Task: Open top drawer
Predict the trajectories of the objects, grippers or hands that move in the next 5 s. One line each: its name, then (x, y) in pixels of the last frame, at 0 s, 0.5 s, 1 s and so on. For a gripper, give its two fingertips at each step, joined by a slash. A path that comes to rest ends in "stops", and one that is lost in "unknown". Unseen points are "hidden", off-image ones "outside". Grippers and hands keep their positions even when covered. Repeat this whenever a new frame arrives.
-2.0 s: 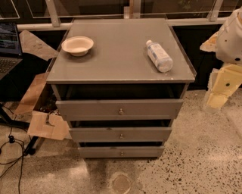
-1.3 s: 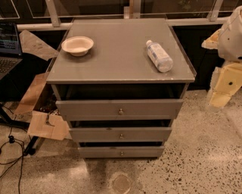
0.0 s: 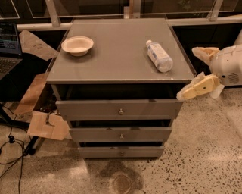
white robot gripper with yellow fingers: (193, 50)/(178, 97) (189, 53)/(176, 99) (185, 55)/(173, 101) (178, 67)/(168, 107) (171, 79)/(162, 112) (165, 90)/(158, 112) (160, 98)/(160, 102) (160, 98)/(159, 102) (160, 99)/(159, 102) (159, 99)/(159, 102) (158, 102)/(158, 105)

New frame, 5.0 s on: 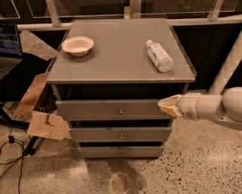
white robot gripper with yellow fingers: (158, 102)/(158, 105) (159, 106)/(158, 108) (158, 103)/(157, 106) (155, 98)/(155, 100) (154, 95)/(154, 97) (154, 94)/(154, 96) (155, 89)/(155, 91) stops

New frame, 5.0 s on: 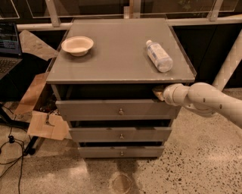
white robot gripper with yellow fingers: (153, 89)/(153, 91) (153, 91)/(153, 93) (153, 93)/(153, 95) (154, 93)/(154, 95) (155, 94)/(155, 96) (155, 94)/(155, 96) (154, 93)/(154, 95) (155, 94)/(155, 96) (156, 95)/(156, 98) (157, 96)/(157, 99) (158, 98)/(157, 100)

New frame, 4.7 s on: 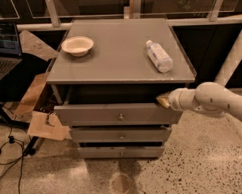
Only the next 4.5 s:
grey top drawer: (120, 105) (120, 107) (120, 108) (120, 108) (120, 109) (120, 113) (120, 115) (120, 117) (120, 118) (120, 119)
white robot gripper with yellow fingers: (157, 97)/(157, 99) (158, 99)/(158, 101) (158, 100)/(158, 102) (157, 101)/(157, 103) (156, 102)/(155, 105) (155, 107)/(154, 109) (156, 111)/(155, 113) (157, 113)/(156, 117) (159, 112)/(156, 119) (161, 112)/(156, 122)

